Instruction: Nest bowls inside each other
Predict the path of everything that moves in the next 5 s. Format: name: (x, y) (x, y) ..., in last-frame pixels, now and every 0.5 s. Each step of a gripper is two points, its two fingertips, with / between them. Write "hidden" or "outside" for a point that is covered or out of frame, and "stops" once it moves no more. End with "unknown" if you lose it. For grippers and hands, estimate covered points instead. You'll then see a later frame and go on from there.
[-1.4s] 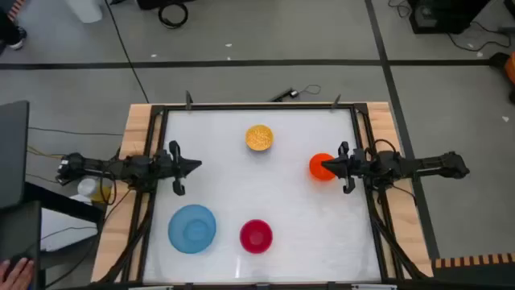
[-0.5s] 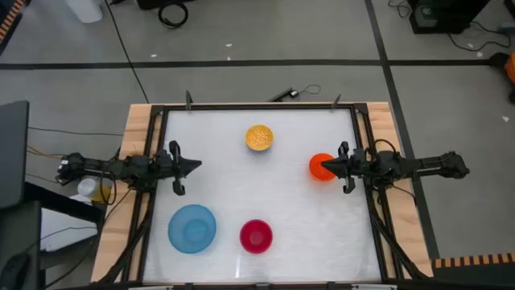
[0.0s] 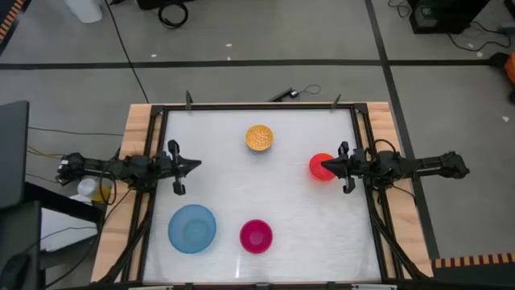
large blue bowl: (192, 229) (192, 229) (192, 229) (192, 229) (192, 229) (193, 226) (199, 210) (205, 195) (207, 193) (205, 201) (203, 209)
robot's left gripper: (201, 162)/(201, 163) (195, 155)/(195, 156) (201, 164)/(201, 165) (202, 190)/(202, 191) (211, 198)/(211, 199) (196, 202)/(195, 211) (195, 195)/(195, 204) (214, 171)/(214, 175) (226, 146)/(228, 153) (222, 143)/(225, 150) (216, 175)/(217, 181)
robot's right gripper: (321, 164)/(321, 163) (321, 164)/(321, 163) (331, 158)/(331, 157) (315, 155)/(315, 155) (299, 163)/(299, 163) (278, 153)/(281, 150) (273, 148)/(276, 144) (278, 138)/(282, 135) (273, 133)/(277, 129) (270, 130)/(274, 126) (273, 136)/(277, 132)

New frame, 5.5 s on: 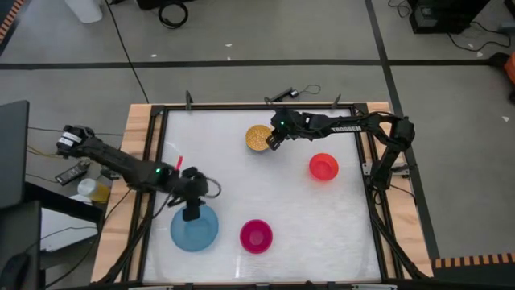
large blue bowl: (195, 227) (192, 232) (192, 232) (192, 232) (193, 231) (194, 230) (200, 242) stops
yellow patterned bowl: (259, 138) (261, 138) (242, 173) (213, 207) (201, 230) (195, 226) (201, 235) (203, 239) stops
orange bowl: (323, 167) (323, 167) (323, 167) (323, 167) (323, 167) (323, 167) (323, 167) (323, 167) (323, 167) (322, 167) (301, 175)
robot's left gripper: (204, 196)/(204, 203) (204, 180)/(206, 187) (193, 155)/(198, 161) (189, 146)/(195, 151) (189, 146)/(194, 151) (189, 144)/(194, 149) (191, 143)/(196, 148) (191, 143)/(196, 149) (192, 144)/(196, 150) (199, 142)/(204, 148) (200, 143)/(205, 148)
robot's right gripper: (271, 133)/(275, 129) (267, 138)/(270, 135) (243, 162)/(244, 161) (204, 194)/(204, 193) (191, 221)/(191, 219) (192, 218)/(192, 207) (198, 227)/(197, 216) (230, 191)/(233, 180) (296, 171)/(302, 162) (312, 179)/(317, 172) (296, 185)/(296, 185)

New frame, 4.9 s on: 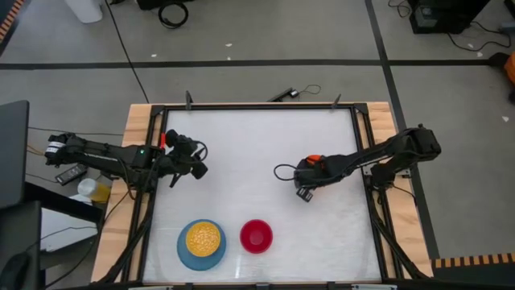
orange bowl: (315, 168) (241, 201) (201, 237) stops
magenta bowl: (256, 236) (256, 236) (256, 236) (256, 236) (256, 236) (255, 238) (255, 239) (256, 241) (255, 246) (254, 256) (252, 266)
robot's left gripper: (199, 142)/(204, 148) (207, 150)/(212, 156) (209, 153)/(214, 159) (210, 154)/(214, 159) (209, 154)/(213, 160) (209, 157)/(214, 163) stops
robot's right gripper: (306, 181)/(307, 181) (241, 218)/(241, 218) (209, 253)/(209, 253) (211, 249)/(208, 244) (223, 251)/(219, 244) (256, 251)/(254, 243) (257, 248)/(255, 239) (257, 225)/(256, 217) (260, 228)/(259, 221) (255, 233)/(254, 225) (255, 231)/(255, 225)

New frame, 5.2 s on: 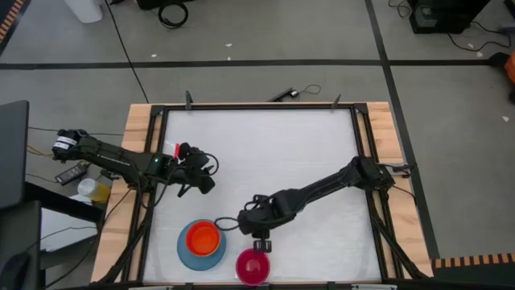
magenta bowl: (253, 267) (253, 267) (258, 267) (275, 265) (275, 264) (255, 261) (216, 248) (203, 235) stops
robot's left gripper: (209, 160)/(213, 166) (209, 160)/(213, 166) (209, 160)/(213, 166) (209, 160)/(213, 166) (209, 160)/(214, 166) (222, 188)/(221, 196) (209, 164)/(211, 172) (206, 162)/(209, 169) (206, 162)/(209, 169) (206, 164)/(209, 172) (229, 171)/(231, 179)
robot's right gripper: (254, 235)/(254, 228) (252, 254)/(250, 240) (248, 255)/(248, 254) (257, 241)/(256, 234) (274, 254)/(272, 245) (254, 251)/(254, 250) (201, 226)/(201, 224) (203, 222)/(203, 220) (206, 222)/(206, 216) (219, 214)/(220, 205) (269, 190)/(272, 181)

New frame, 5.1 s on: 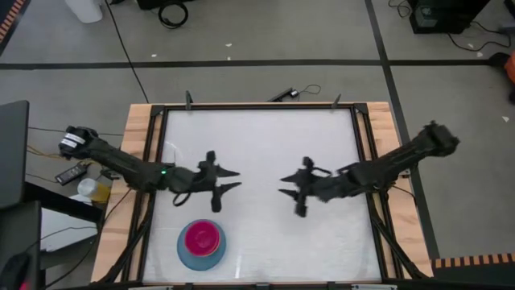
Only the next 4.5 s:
robot's left gripper: (238, 173)/(239, 181) (224, 147)/(226, 155) (216, 145)/(219, 151) (197, 147)/(199, 154) (199, 154)/(200, 161) (197, 153)/(199, 160) (201, 160)/(201, 167) (200, 156)/(201, 163) stops
robot's right gripper: (277, 189)/(279, 180) (313, 169)/(314, 161) (316, 164)/(316, 156) (317, 162)/(317, 155) (318, 167)/(318, 160) (327, 162)/(326, 155) (325, 165)/(324, 159) stops

